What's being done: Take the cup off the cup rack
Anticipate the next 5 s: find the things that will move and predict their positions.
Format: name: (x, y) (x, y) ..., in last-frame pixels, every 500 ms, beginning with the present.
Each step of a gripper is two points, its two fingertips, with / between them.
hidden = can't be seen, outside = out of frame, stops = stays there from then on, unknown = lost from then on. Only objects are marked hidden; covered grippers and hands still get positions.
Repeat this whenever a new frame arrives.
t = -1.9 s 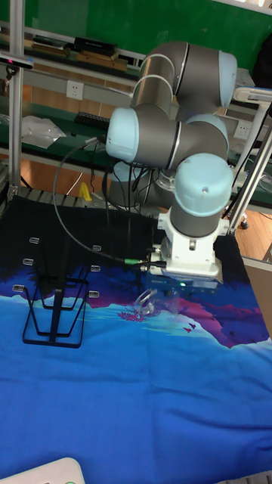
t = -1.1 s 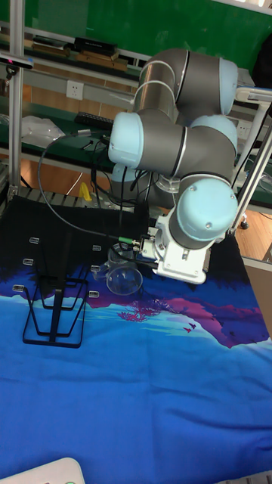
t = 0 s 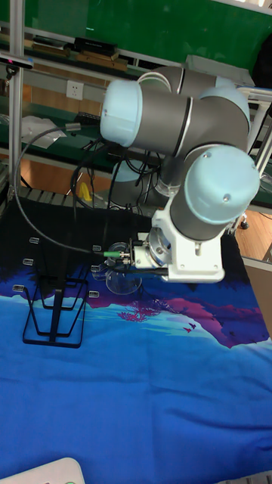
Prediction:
robot gripper: (150, 260)/(164, 262) (156, 288)/(170, 287) (163, 315)/(176, 313) (169, 342)/(182, 339) (154, 338)/(169, 335) (139, 335)/(157, 331) (124, 331)/(144, 327) (128, 289)/(146, 287) (133, 261)/(149, 260) (138, 279)/(154, 278) (132, 270)/(148, 268)

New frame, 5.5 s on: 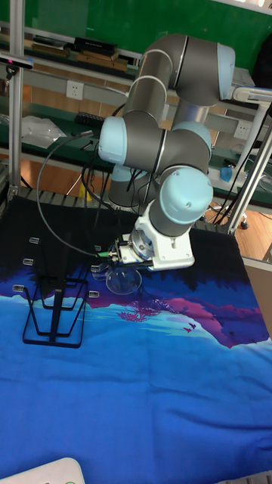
clear glass cup with handle: (120, 269) (120, 267) (119, 265) (118, 262) (115, 257) (112, 252) (113, 253) (115, 256) (118, 258) (117, 257) (116, 256)
robot gripper: (125, 260)/(142, 259) (127, 266)/(144, 263) (129, 272)/(146, 268) (127, 267)/(143, 263) (122, 256)/(137, 254) (117, 245)/(131, 244) (117, 244)/(131, 244) (119, 245)/(133, 245) (122, 246)/(135, 246) (121, 254)/(134, 253) (120, 262)/(133, 261)

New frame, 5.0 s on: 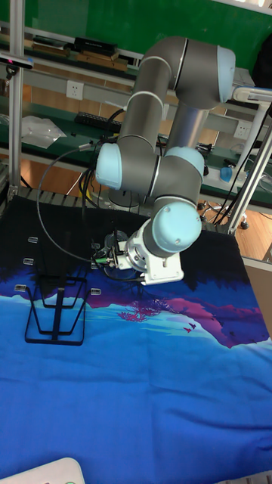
clear glass cup with handle: (116, 256) (116, 253) (115, 249) (113, 244) (112, 245) (114, 252) stops
black metal cup rack: (58, 292) (61, 290) (64, 287) stops
robot gripper: (120, 262)/(133, 261) (119, 252)/(131, 251) (118, 241)/(130, 241) (116, 233)/(127, 235) (113, 228)/(123, 231) (110, 227)/(121, 229) (116, 231)/(126, 233) (124, 255)/(135, 256) (132, 279)/(143, 279) (136, 290)/(146, 290) (129, 277)/(140, 276)

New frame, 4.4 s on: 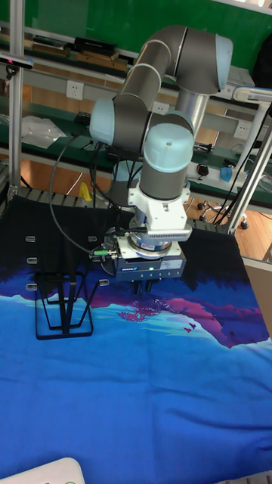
robot gripper: (137, 294)/(148, 293) (129, 276)/(139, 276) (130, 278)/(140, 277) (131, 279)/(141, 278) (131, 277)/(141, 276) (129, 262)/(139, 262) (125, 256)/(134, 256) (120, 261)/(129, 261) (121, 261)/(132, 261) (123, 258)/(136, 257) (124, 255)/(140, 253)

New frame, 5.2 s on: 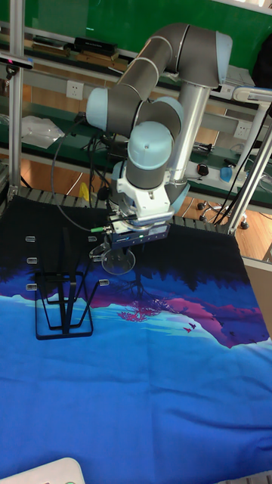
clear glass cup with handle: (115, 251) (114, 247) (113, 242) (115, 242) stops
robot gripper: (125, 254)/(141, 251) (122, 246)/(139, 243) (118, 234)/(135, 232) (115, 218)/(129, 216) (113, 208)/(125, 207) (119, 224)/(129, 224) (108, 232)/(117, 232) (100, 241)/(108, 242) (98, 249)/(105, 250) (105, 257)/(111, 258) (110, 261)/(116, 261)

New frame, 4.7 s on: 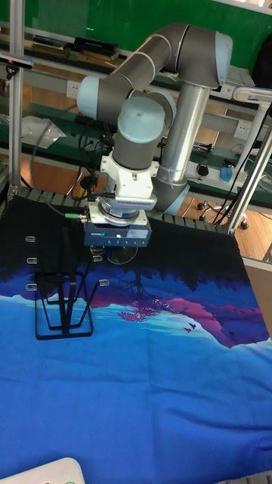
clear glass cup with handle: (116, 242) (116, 242) (116, 242) (116, 242) (116, 242) (116, 242) (116, 242) (118, 241) (123, 241) (124, 240) (125, 239)
robot gripper: (108, 261)/(113, 261) (112, 262)/(118, 262) (112, 257)/(118, 257) (108, 248)/(114, 248) (104, 246)/(109, 246) (100, 245)/(106, 245) (94, 247)/(100, 247) (98, 249)/(104, 249) (115, 250)/(120, 250) (128, 250)/(134, 250) (142, 250)/(147, 251)

